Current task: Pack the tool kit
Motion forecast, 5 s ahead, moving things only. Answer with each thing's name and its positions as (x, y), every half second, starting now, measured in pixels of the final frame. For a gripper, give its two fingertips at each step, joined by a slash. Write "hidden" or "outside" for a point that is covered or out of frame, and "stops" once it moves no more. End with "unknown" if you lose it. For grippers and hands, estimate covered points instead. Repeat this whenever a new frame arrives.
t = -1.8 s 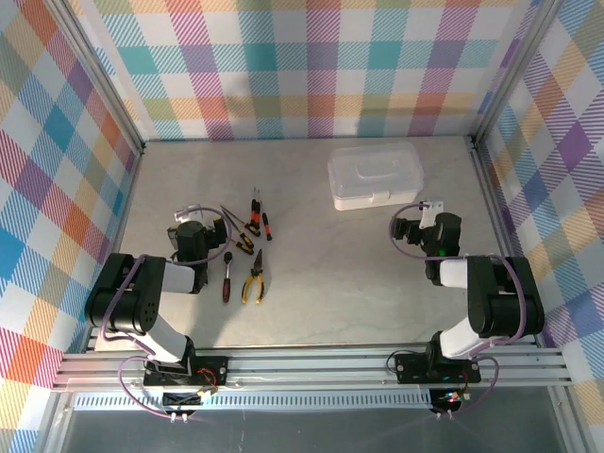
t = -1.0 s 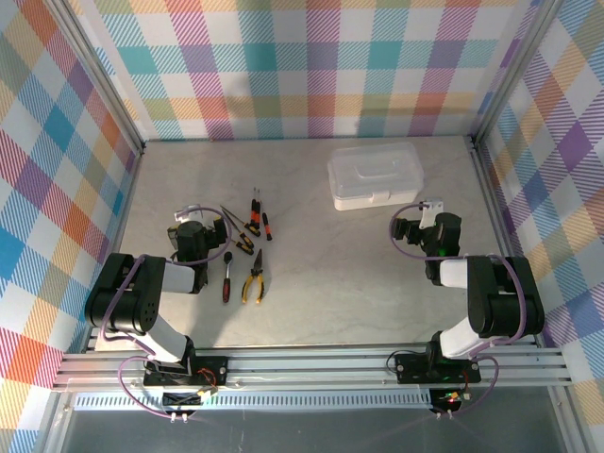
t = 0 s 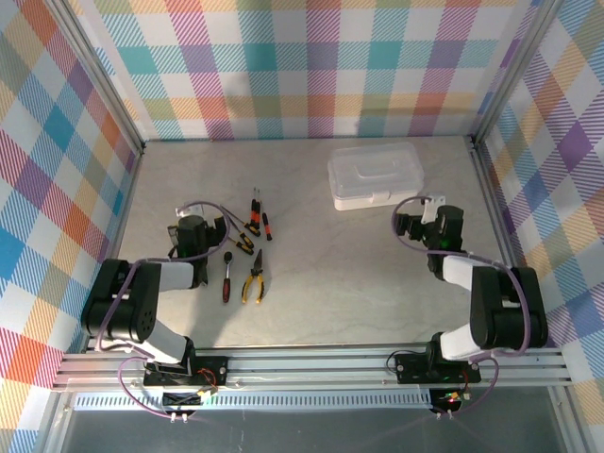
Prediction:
translucent plastic toolbox: (376, 176) (376, 176) (376, 176) (366, 188) (345, 199) (337, 206) (339, 211) stops
robot's left gripper: (184, 224)/(216, 219) (178, 184)/(213, 177) (194, 206)/(228, 202) (214, 208)/(247, 207) (258, 212)/(289, 216) (264, 223)/(294, 228) (272, 206)/(301, 211) (275, 191)/(304, 197) (266, 202)/(295, 203) (270, 211)/(298, 209) (271, 210)/(298, 208)
robot's right gripper: (399, 214)/(429, 213) (406, 146)/(439, 144) (392, 164)/(420, 161) (382, 185)/(410, 183) (372, 205)/(403, 205) (350, 160)/(374, 155) (352, 206)/(375, 200) (340, 214)/(365, 208) (335, 195)/(363, 192) (329, 199)/(358, 196) (339, 197)/(362, 198)

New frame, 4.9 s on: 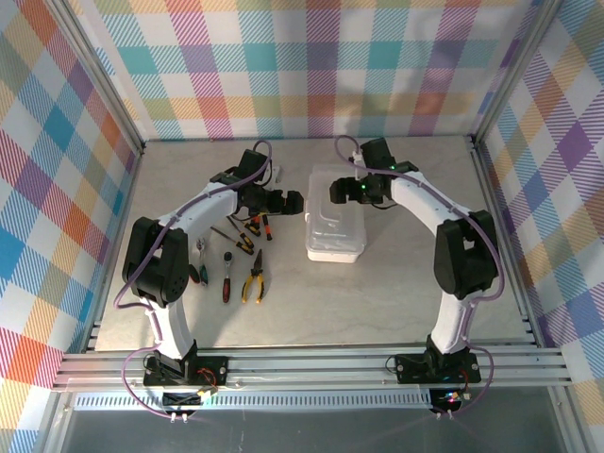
robot's left gripper: (271, 210)/(298, 208) (273, 209)/(300, 207) (274, 209)/(301, 206) (274, 209)/(301, 206) (276, 202)/(303, 199) (294, 195)/(318, 186) (311, 200)/(335, 191) (316, 206)/(340, 195) (321, 202)/(345, 190) (325, 196)/(346, 186) (329, 195)/(349, 188)
robot's right gripper: (336, 198)/(360, 197) (358, 197)/(372, 204) (354, 201)/(362, 210) (355, 206)/(364, 217) (366, 193)/(382, 203) (351, 205)/(368, 208) (345, 213)/(360, 214) (343, 214)/(356, 214) (340, 213)/(352, 213) (341, 209)/(353, 210) (341, 207)/(353, 208)

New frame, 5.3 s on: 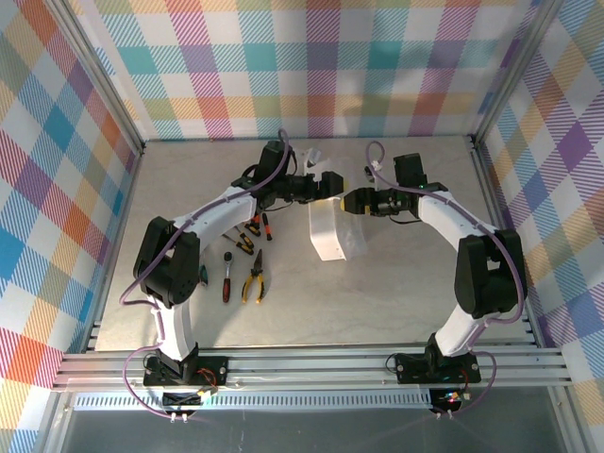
robot's left gripper: (328, 195)/(347, 190) (314, 197)/(332, 193) (304, 222)/(323, 214) (273, 203)/(299, 198) (261, 214)/(290, 209) (261, 217)/(290, 212) (261, 217)/(290, 212) (264, 216)/(292, 211) (291, 186)/(315, 180) (316, 185)/(339, 179) (332, 180)/(353, 173)
robot's right gripper: (341, 207)/(354, 208) (334, 198)/(347, 198) (348, 185)/(372, 186) (335, 200)/(363, 197) (329, 199)/(356, 197) (325, 203)/(352, 200) (330, 201)/(352, 200) (346, 195)/(361, 200) (354, 192)/(363, 199) (356, 191)/(365, 199) (355, 187)/(368, 198)

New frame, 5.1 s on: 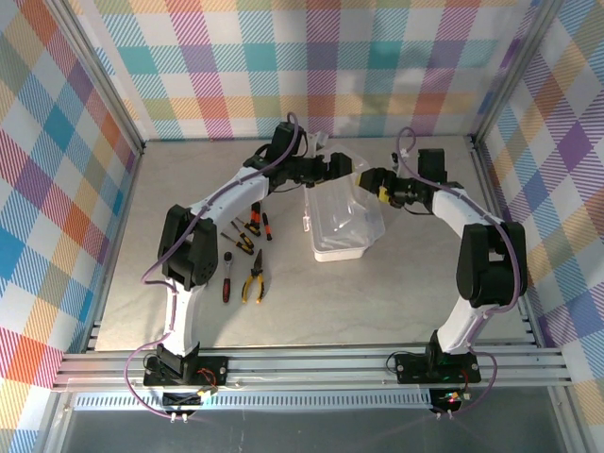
translucent plastic toolbox: (343, 205) (344, 205) (345, 205) (345, 205) (347, 205) (348, 205) (349, 205) (349, 205) (351, 204) (353, 203) (356, 202)
robot's left gripper: (333, 178)/(354, 171) (344, 164)/(364, 158) (351, 163)/(370, 155) (349, 166)/(369, 158) (344, 168)/(365, 162) (276, 160)/(302, 154) (276, 216)/(304, 211) (285, 220)/(311, 214) (288, 222)/(314, 215) (291, 222)/(317, 215) (293, 223)/(318, 215)
robot's right gripper: (357, 183)/(373, 193) (376, 175)/(405, 175) (355, 197)/(386, 186) (346, 199)/(377, 186) (351, 197)/(375, 187) (353, 196)/(376, 187) (352, 195)/(375, 186) (352, 195)/(375, 186) (352, 196)/(375, 187) (356, 195)/(381, 186) (365, 195)/(393, 186)

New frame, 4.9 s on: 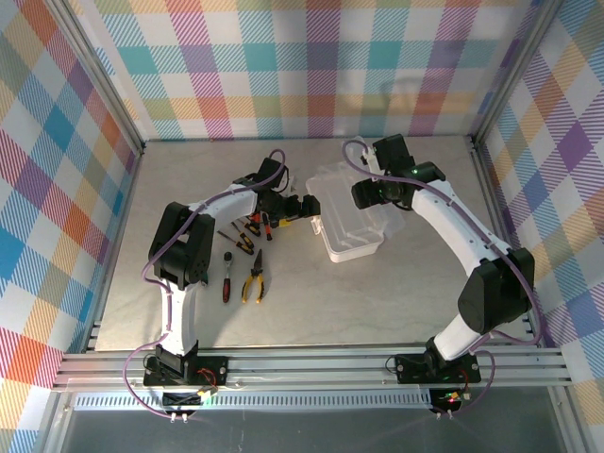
translucent plastic toolbox: (356, 202) (359, 200) (362, 199) (368, 200) (374, 205) stops
yellow-handled pliers: (255, 278) (255, 278) (255, 278) (255, 278) (255, 278) (255, 278) (255, 278) (255, 278) (256, 278) (266, 272) (284, 257)
robot's left gripper: (293, 222)/(318, 215) (294, 223)/(318, 215) (294, 222)/(319, 215) (295, 221)/(320, 214) (290, 217)/(316, 211) (251, 210)/(282, 206) (238, 266)/(268, 268) (246, 267)/(263, 267) (255, 266)/(260, 266) (271, 256)/(275, 256) (284, 244)/(288, 244)
robot's right gripper: (362, 196)/(388, 187) (384, 192)/(418, 184) (395, 195)/(431, 189) (407, 194)/(442, 192) (405, 191)/(440, 189) (377, 196)/(410, 192) (362, 210)/(394, 206) (362, 216)/(394, 212) (364, 220)/(397, 217) (348, 226)/(377, 221) (315, 252)/(339, 243)

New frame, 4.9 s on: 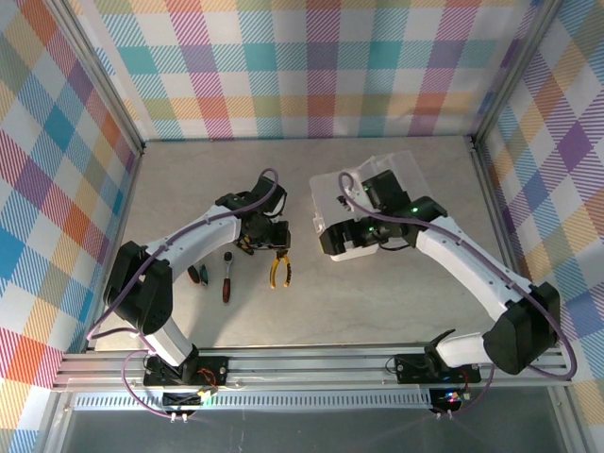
yellow-handled pliers: (281, 260) (295, 245) (300, 243) (324, 207) (336, 208) (333, 209) stops
robot's left gripper: (281, 245)/(285, 245) (295, 230)/(298, 229) (297, 228)/(301, 227) (263, 211)/(292, 205) (232, 233)/(264, 227) (231, 233)/(263, 227) (228, 232)/(260, 224) (224, 231)/(256, 222) (219, 239)/(252, 231) (211, 258)/(239, 252) (218, 259)/(237, 257)
robot's right gripper: (323, 246)/(350, 237) (299, 256)/(320, 251) (303, 254)/(306, 253) (321, 226)/(323, 226) (343, 215)/(345, 214) (340, 218)/(342, 218) (335, 218)/(339, 217) (323, 208)/(336, 206) (306, 199)/(335, 193) (306, 242)/(335, 232) (312, 237)/(342, 227)

